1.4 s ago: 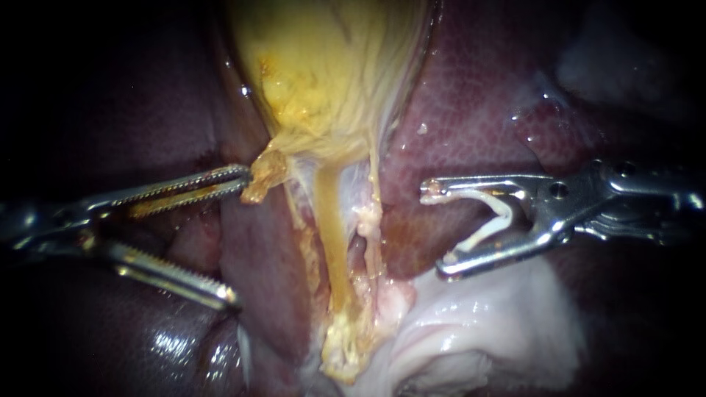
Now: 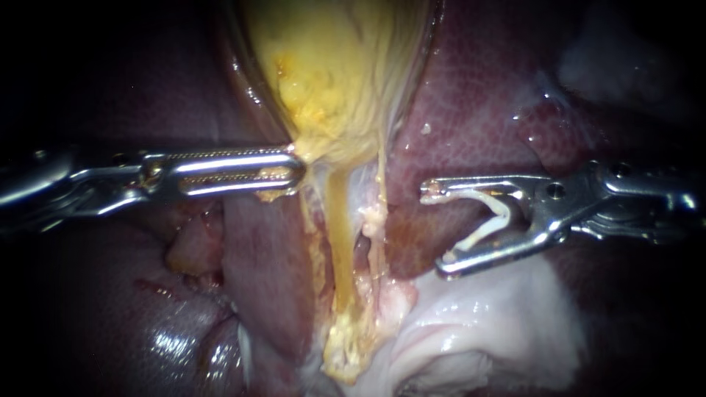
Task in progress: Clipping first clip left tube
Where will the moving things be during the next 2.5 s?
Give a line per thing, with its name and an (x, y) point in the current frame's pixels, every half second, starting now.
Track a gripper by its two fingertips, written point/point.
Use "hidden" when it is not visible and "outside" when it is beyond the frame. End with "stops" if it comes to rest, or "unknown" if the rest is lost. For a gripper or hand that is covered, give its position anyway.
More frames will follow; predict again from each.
white surgical clip: (477, 222) (451, 233) (425, 245) (376, 271) (345, 294) (326, 316)
yellow gallbladder with tubes: (335, 99) (325, 98) (316, 97) stops
left gripper: (302, 164)/(302, 176) (269, 152)/(269, 164) (235, 140)/(235, 151) (236, 144)/(236, 154) (247, 144)/(247, 155) (266, 142)/(266, 153)
right gripper: (421, 190)/(438, 269) (399, 204)/(414, 281) (377, 218)/(390, 292) (340, 243)/(340, 309) (311, 268)/(312, 330) (287, 294)/(299, 353)

